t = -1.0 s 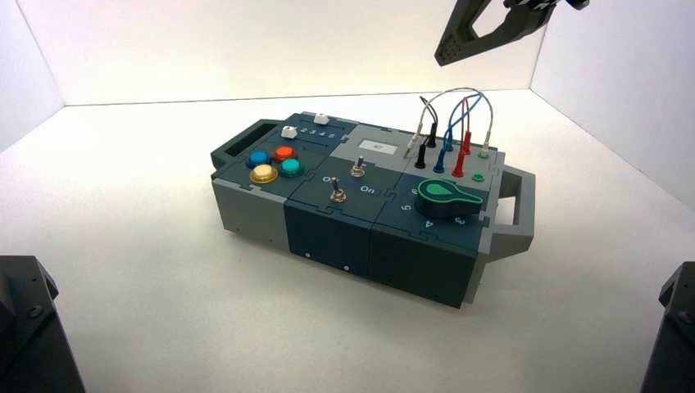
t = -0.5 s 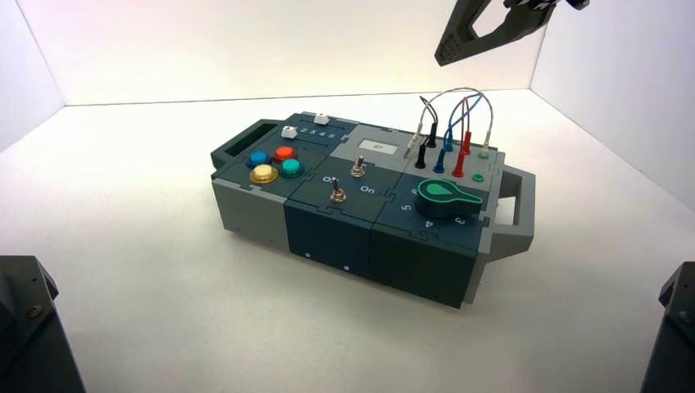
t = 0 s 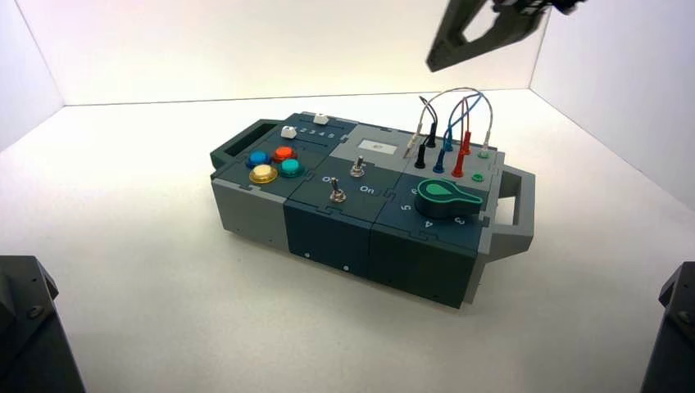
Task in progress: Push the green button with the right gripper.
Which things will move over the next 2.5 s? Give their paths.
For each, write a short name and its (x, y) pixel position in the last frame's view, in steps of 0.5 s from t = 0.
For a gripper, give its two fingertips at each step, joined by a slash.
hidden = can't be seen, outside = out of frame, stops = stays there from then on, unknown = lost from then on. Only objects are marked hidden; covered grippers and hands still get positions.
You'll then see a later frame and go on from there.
robot's right gripper: (445, 55)/(445, 55) (354, 106)/(354, 106) (309, 134)/(309, 134) (298, 144)/(298, 144) (299, 152)/(299, 152) (298, 153)/(298, 153)

